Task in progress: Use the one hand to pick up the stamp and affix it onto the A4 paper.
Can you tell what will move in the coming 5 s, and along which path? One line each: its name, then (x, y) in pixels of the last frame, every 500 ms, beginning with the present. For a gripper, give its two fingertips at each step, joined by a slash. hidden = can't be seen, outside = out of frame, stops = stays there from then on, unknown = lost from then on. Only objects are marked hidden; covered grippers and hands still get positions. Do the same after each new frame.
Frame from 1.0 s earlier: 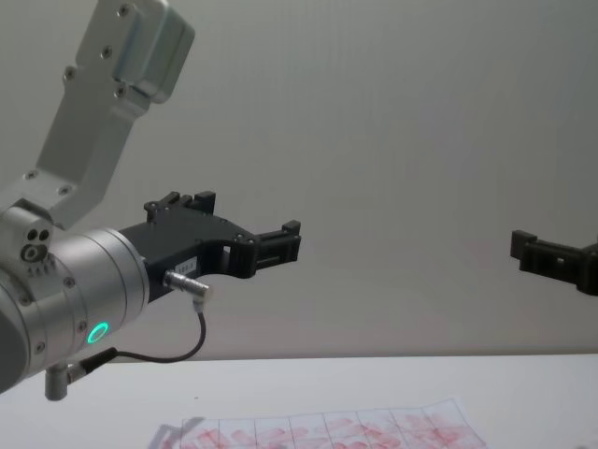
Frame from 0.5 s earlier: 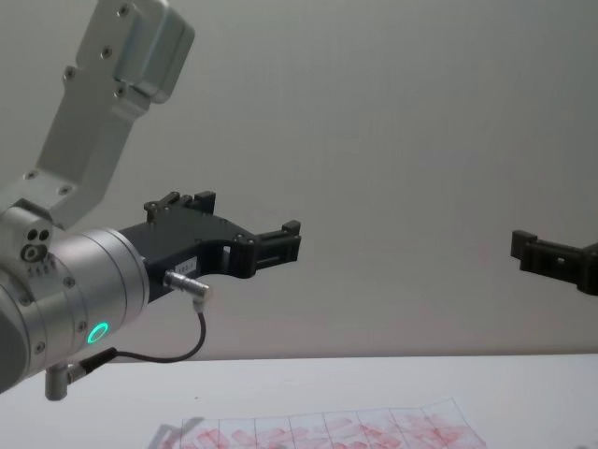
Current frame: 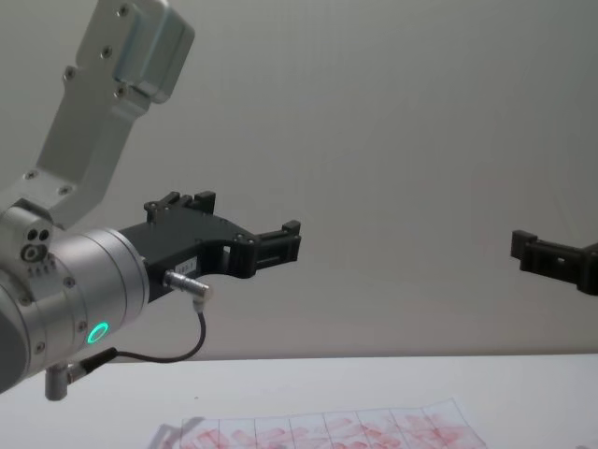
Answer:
wooden block stamp: hidden hidden hidden hidden hidden hidden hidden hidden hidden (587, 381) (526, 398)
right gripper: (519, 243)/(596, 220) (528, 246)/(596, 223) (535, 249)/(596, 225) outside outside outside outside outside outside (596, 390)/(596, 383) (534, 407)/(546, 400)

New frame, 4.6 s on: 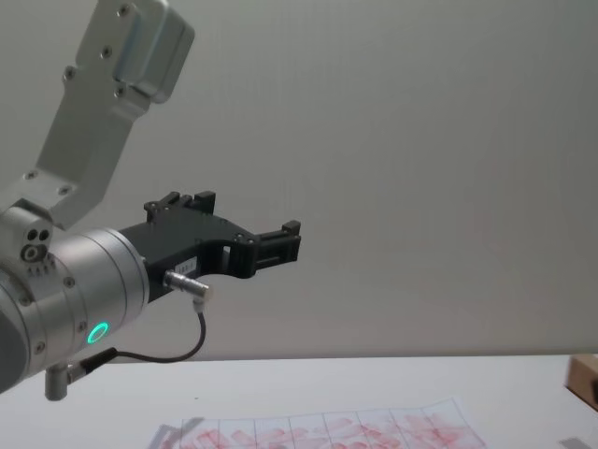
wooden block stamp: (587, 381) (511, 402) (435, 424) (429, 407) (440, 380) (511, 373) (583, 382) hidden hidden hidden hidden
right gripper: (596, 390)/(596, 383) (519, 412)/(533, 404) (442, 433)/(468, 426) (435, 415)/(463, 408) (445, 387)/(473, 380) (516, 380)/(545, 373) outside outside outside outside outside

